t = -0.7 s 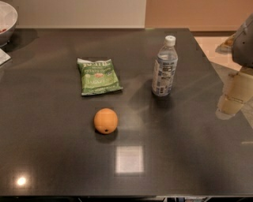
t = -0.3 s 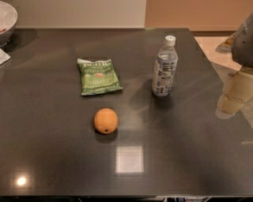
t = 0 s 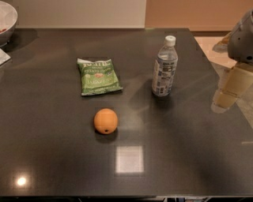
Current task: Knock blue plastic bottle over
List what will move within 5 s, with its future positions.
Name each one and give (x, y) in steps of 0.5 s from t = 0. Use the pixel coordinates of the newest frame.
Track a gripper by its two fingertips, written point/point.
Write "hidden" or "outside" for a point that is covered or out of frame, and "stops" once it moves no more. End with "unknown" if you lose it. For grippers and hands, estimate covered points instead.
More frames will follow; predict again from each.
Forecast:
clear plastic bottle with blue label: (164, 68) (164, 68) (164, 68) (164, 68) (164, 68) (164, 68) (164, 67) (166, 65) (170, 65) (173, 69) (175, 77)
robot gripper: (217, 110)/(214, 49) (206, 99)/(208, 47) (194, 93)/(199, 47) (180, 88)/(187, 47) (170, 84)/(179, 47) (164, 81)/(173, 48) (162, 74)/(166, 58) (163, 72)/(167, 56) (165, 73)/(169, 57) (169, 76)/(170, 60) (171, 84)/(172, 67)

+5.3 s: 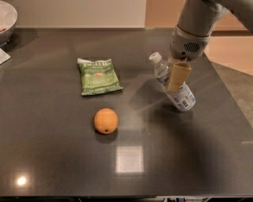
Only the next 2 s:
clear plastic bottle with blue label: (174, 83) (173, 90) (171, 93) (167, 94) (164, 95)
robot gripper: (170, 92)/(170, 73) (169, 100)/(169, 80) (167, 104)/(166, 81) (166, 106)/(162, 78) (164, 108)/(159, 76)

